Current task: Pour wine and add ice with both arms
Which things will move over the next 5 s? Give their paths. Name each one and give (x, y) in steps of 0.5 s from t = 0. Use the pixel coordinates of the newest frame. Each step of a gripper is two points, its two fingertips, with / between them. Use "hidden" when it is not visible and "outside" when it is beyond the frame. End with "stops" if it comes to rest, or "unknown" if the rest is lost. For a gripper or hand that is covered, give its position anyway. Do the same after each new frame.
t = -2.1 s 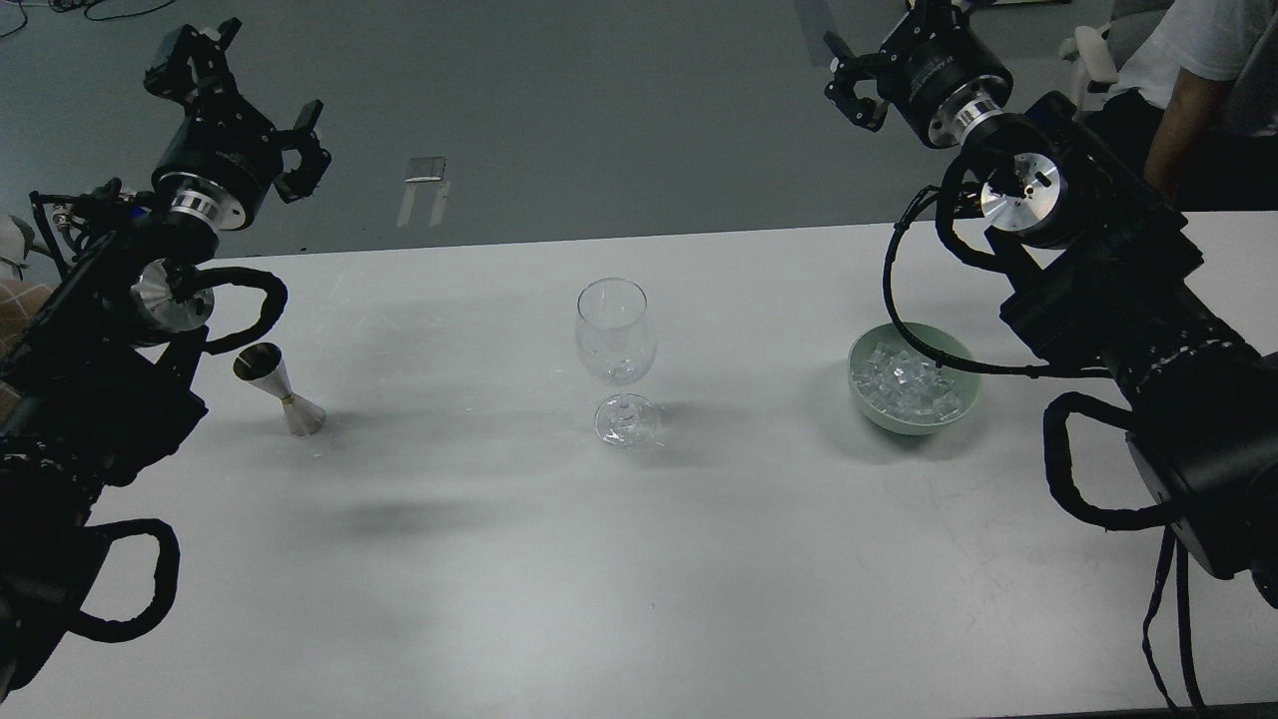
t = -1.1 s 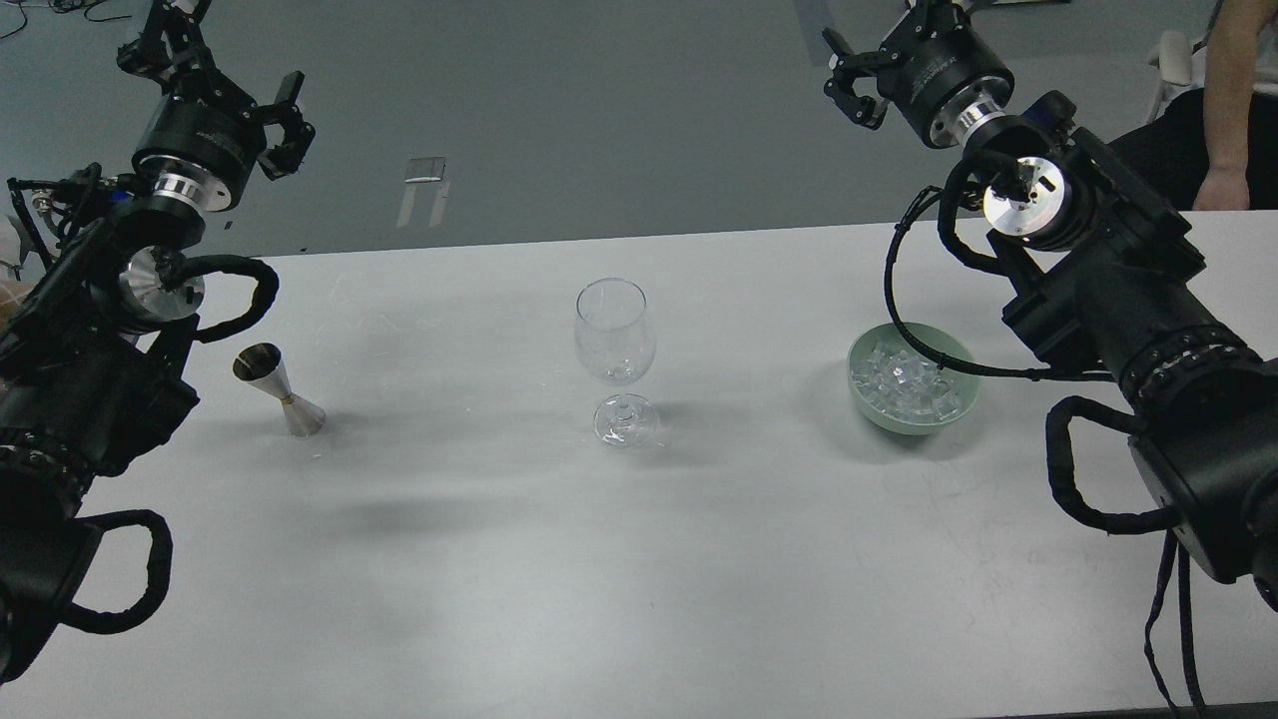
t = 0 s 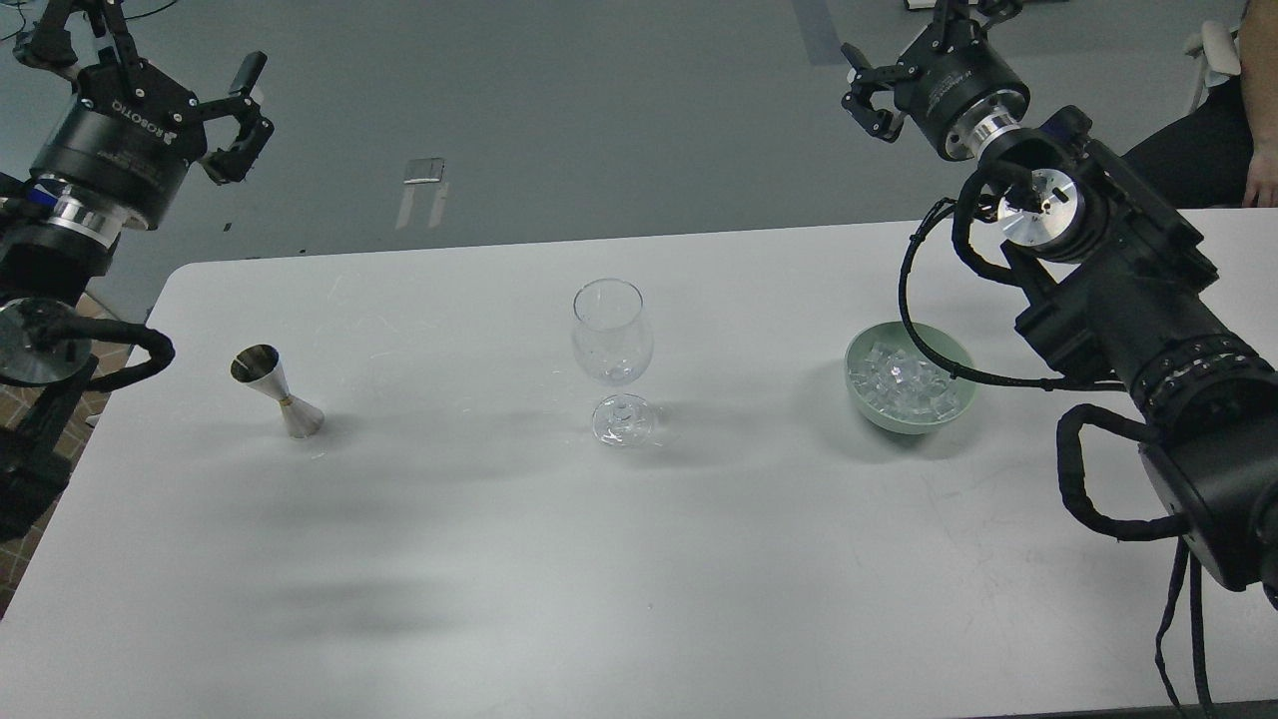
robot's left gripper: outside/(249, 61) (115, 166)/(224, 237) (165, 317)/(260, 370) (237, 429)/(286, 449) (247, 421)/(283, 429) (241, 408)/(278, 415) (245, 400)/(283, 407) (242, 405)/(280, 411) (257, 401)/(295, 407) (269, 389)/(307, 395) (262, 384)/(299, 390)
robot's right gripper: outside/(849, 49) outside/(857, 65) outside/(857, 69) (928, 7)/(860, 87) (927, 12)/(859, 92) (933, 24)/(866, 102) (934, 24)/(867, 102) (934, 23)/(867, 102) (946, 22)/(878, 101) stops

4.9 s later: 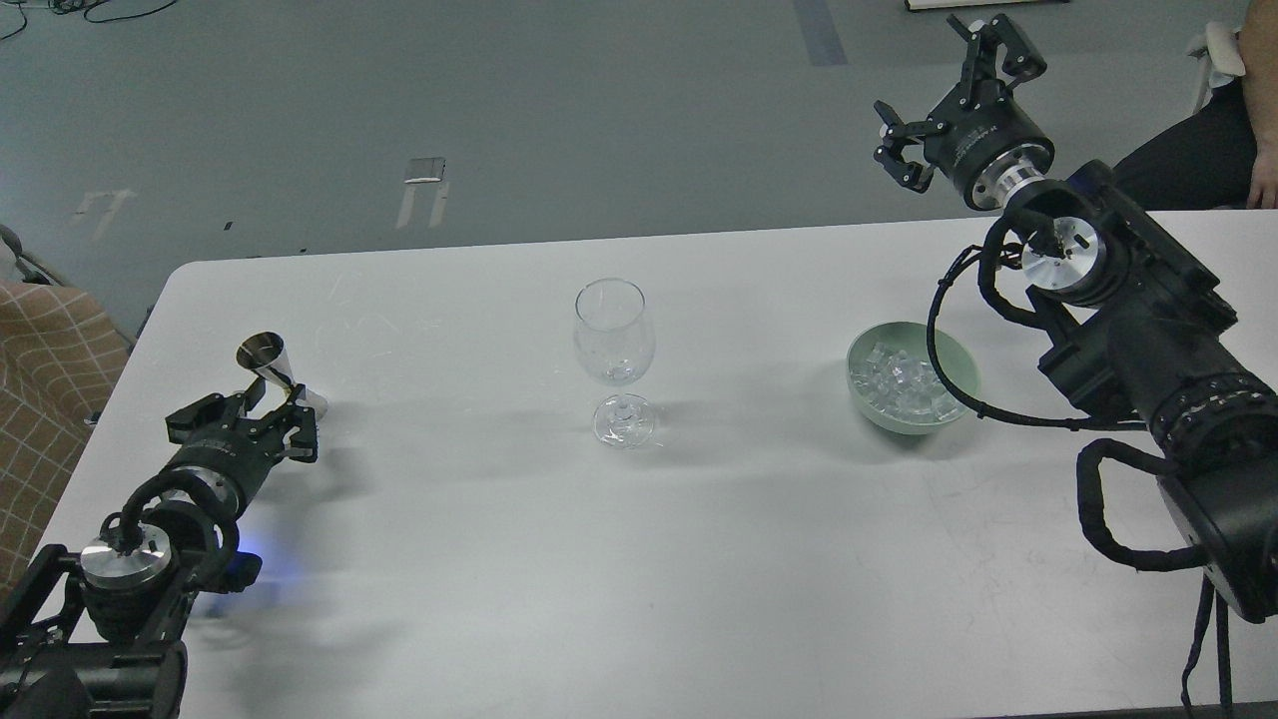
metal jigger: (284, 377) (286, 375) (283, 372) (279, 357) (265, 322) (302, 286) (353, 295) (409, 285) (439, 264) (486, 260) (526, 266)
robot's left gripper: (260, 385)/(298, 390) (267, 369)/(304, 374) (270, 366)/(296, 368) (277, 358)/(293, 360) (267, 322)/(281, 323) (309, 285)/(318, 287) (361, 291)/(366, 293) (422, 279)/(427, 281) (450, 259)/(455, 261) (497, 254)/(501, 257) (541, 261)/(546, 264)
robot's right gripper: (950, 27)/(882, 105) (964, 27)/(895, 105) (964, 26)/(895, 104) (965, 29)/(897, 107) (966, 30)/(897, 108) (977, 30)/(908, 108) (981, 53)/(912, 127) (1018, 69)/(945, 139) (1019, 64)/(945, 135) stops

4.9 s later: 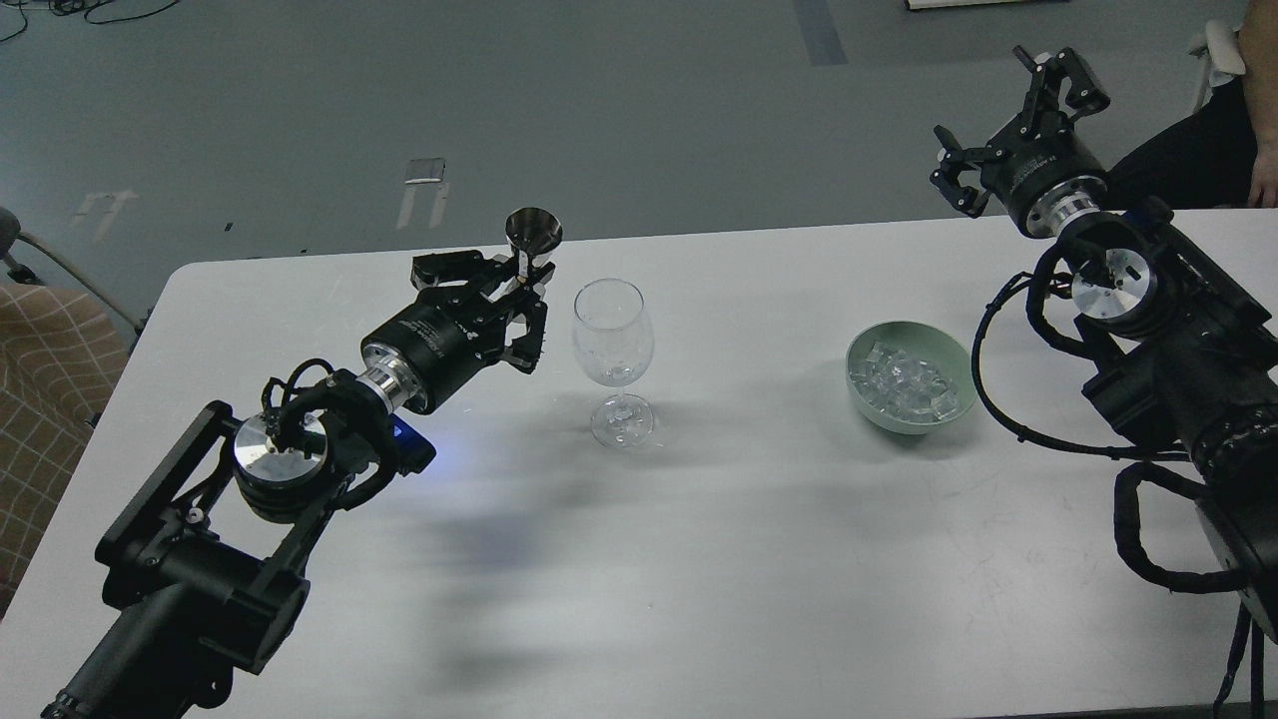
metal jigger: (525, 264) (531, 276) (537, 284) (531, 282) (533, 266) (535, 250) (532, 244) (534, 242) (529, 221) (523, 202) (511, 181)
robot's left gripper: (538, 259)/(542, 263) (545, 269)/(549, 273) (552, 270)/(556, 275) (545, 268)/(549, 273) (531, 237)/(535, 243) (545, 230)/(549, 236) (541, 228)/(544, 233) (539, 224)/(541, 230) (537, 203)/(538, 209) (530, 182)/(530, 188) (535, 153)/(534, 158)
robot's right gripper: (1016, 57)/(942, 129) (1017, 55)/(943, 128) (1016, 55)/(942, 127) (1017, 53)/(943, 125) (1014, 31)/(938, 106) (1014, 29)/(938, 103) (1014, 24)/(937, 100) (1016, 23)/(939, 99) (1015, 17)/(937, 93) stops

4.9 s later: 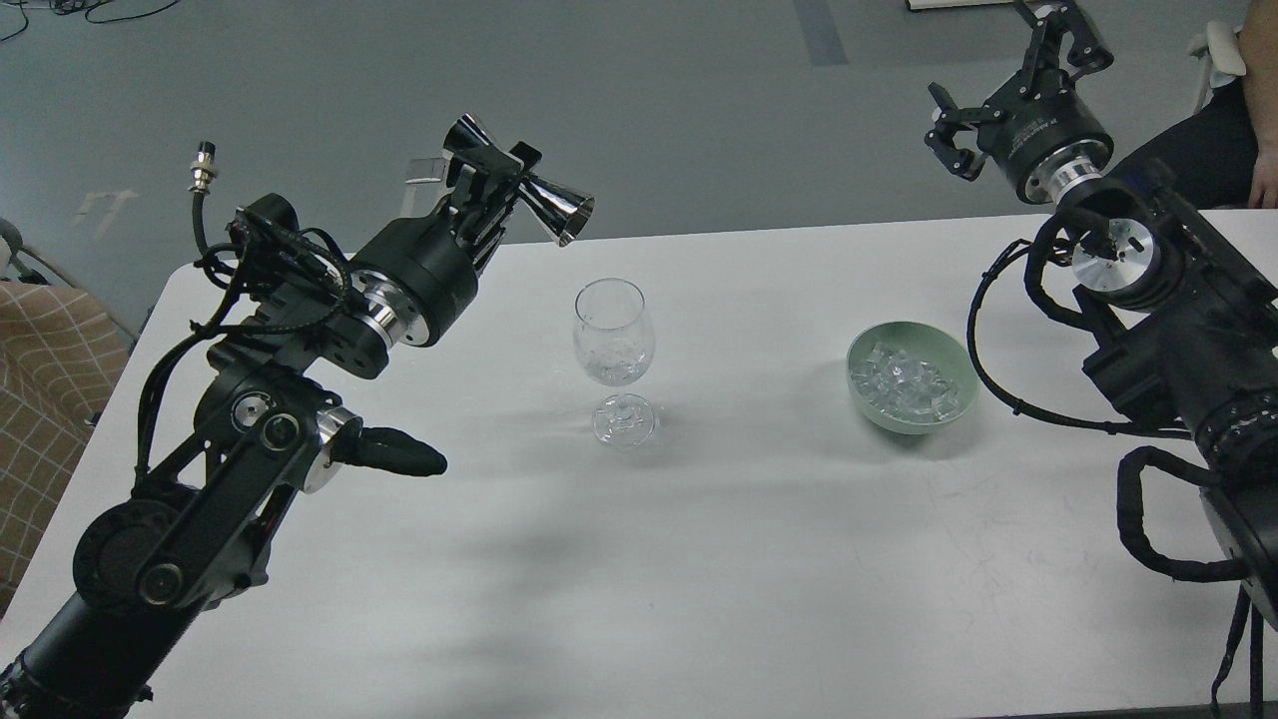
metal jigger: (519, 182) (477, 179) (434, 175) (383, 213) (364, 273) (355, 304) (355, 314) (355, 327) stops
robot's left gripper: (529, 157)/(528, 162) (542, 148)/(540, 153) (524, 104)/(529, 113) (388, 192)/(397, 199) (367, 275)/(376, 279) (346, 298)/(355, 301) (344, 310)/(365, 317) (345, 309)/(372, 318) (344, 305)/(374, 316) stops
robot's right gripper: (1016, 10)/(938, 87) outside/(941, 78) outside/(958, 77) (1059, 9)/(978, 86) (1066, 17)/(986, 94) (1084, 21)/(1003, 97) (1095, 12)/(1012, 88) stops

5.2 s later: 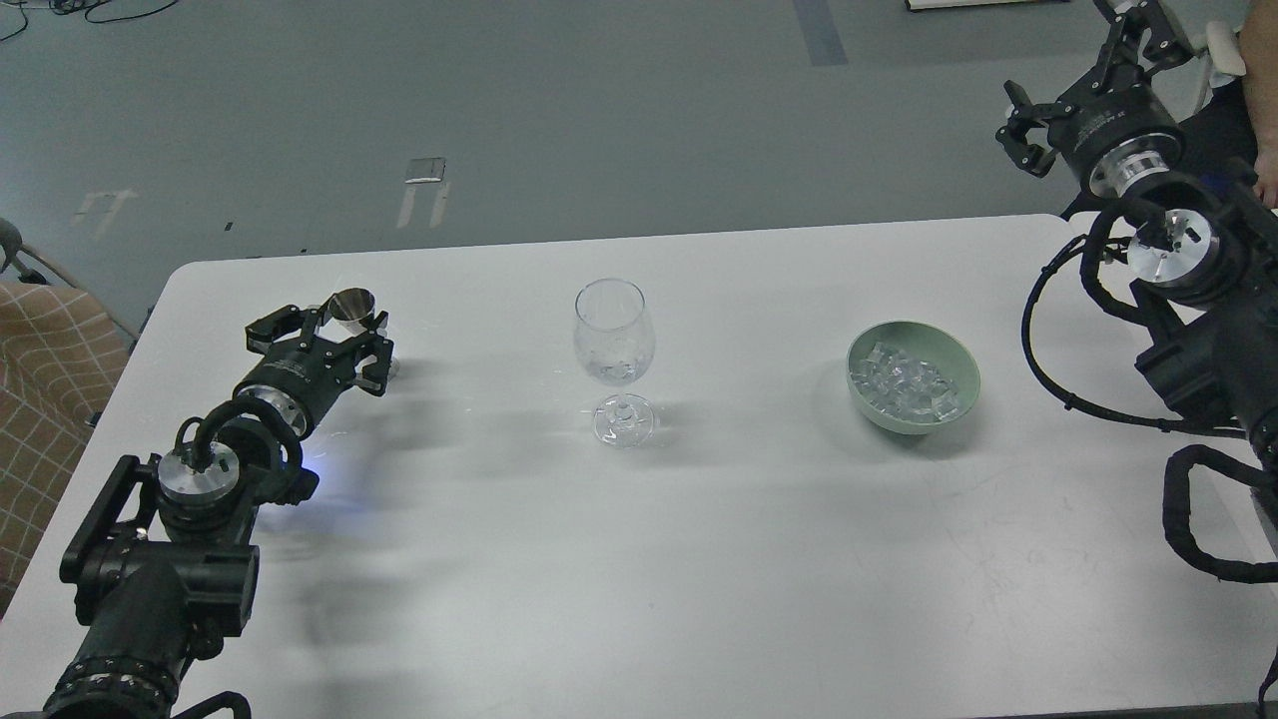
robot's left gripper: (333, 298)/(384, 317) (312, 261)/(390, 291) (266, 125)/(359, 171) (192, 1)/(303, 65) outside/(228, 51) (161, 62)/(265, 127) (163, 83)/(262, 147) (163, 66)/(266, 131) (156, 61)/(261, 128) (151, 69)/(256, 135) (151, 77)/(255, 142)
robot's right gripper: (1097, 7)/(1013, 85) (1098, 4)/(1014, 82) outside/(1010, 43) outside/(995, 33) outside (920, 220)/(986, 201) (926, 326)/(966, 315) (896, 368)/(935, 350) (881, 373)/(920, 354) (891, 384)/(932, 367) (892, 381)/(917, 371)

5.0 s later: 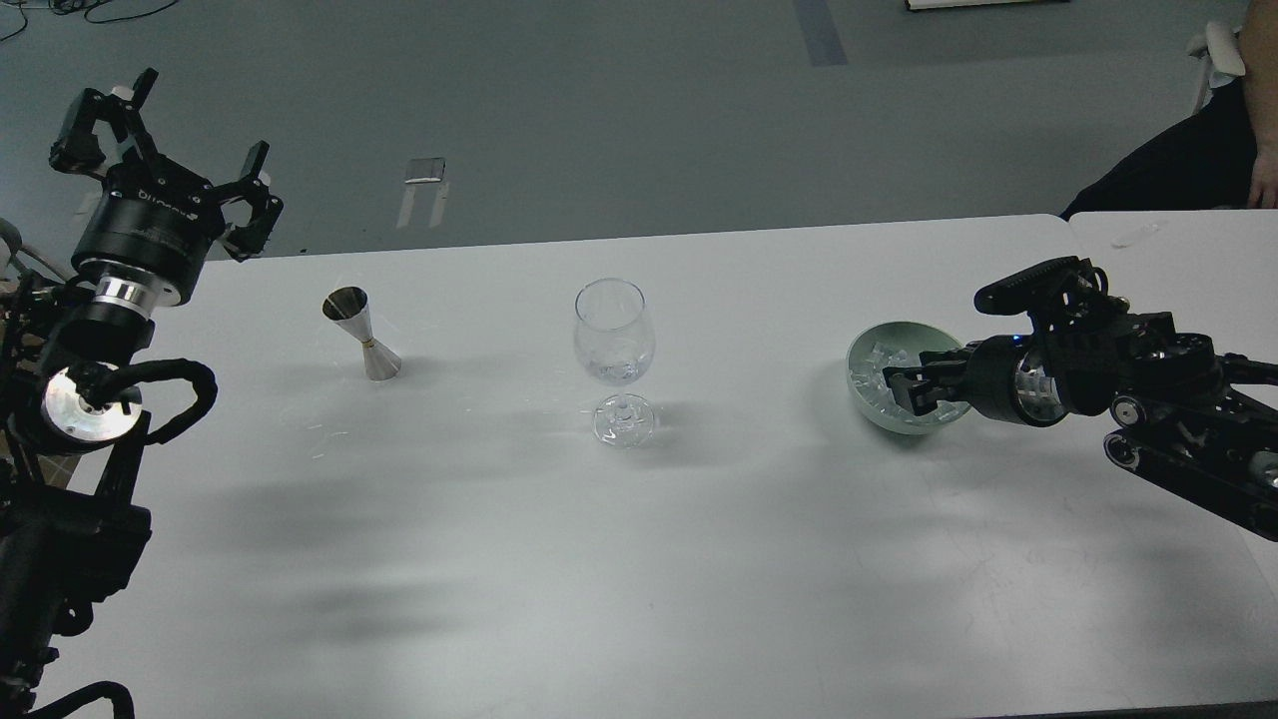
clear ice cube: (897, 372) (897, 372) (903, 212) (736, 228) (581, 244) (607, 245) (611, 252) (626, 352) (621, 364) stops
robot's left gripper: (150, 77)/(254, 142) (154, 81)/(256, 146) (130, 67)/(236, 133) (121, 71)/(228, 138) (100, 65)/(209, 134) (109, 76)/(215, 143) (110, 76)/(216, 143) (116, 77)/(221, 145) (116, 71)/(221, 140) (171, 97)/(261, 165) (152, 72)/(251, 139)
robot's right gripper: (894, 381)/(915, 372) (898, 378)/(903, 376) (894, 224)/(900, 223) (650, 238)/(654, 236) (572, 258)/(577, 256) (603, 261)/(610, 256) (591, 280)/(631, 257) (580, 272)/(646, 235) outside outside outside/(922, 13)

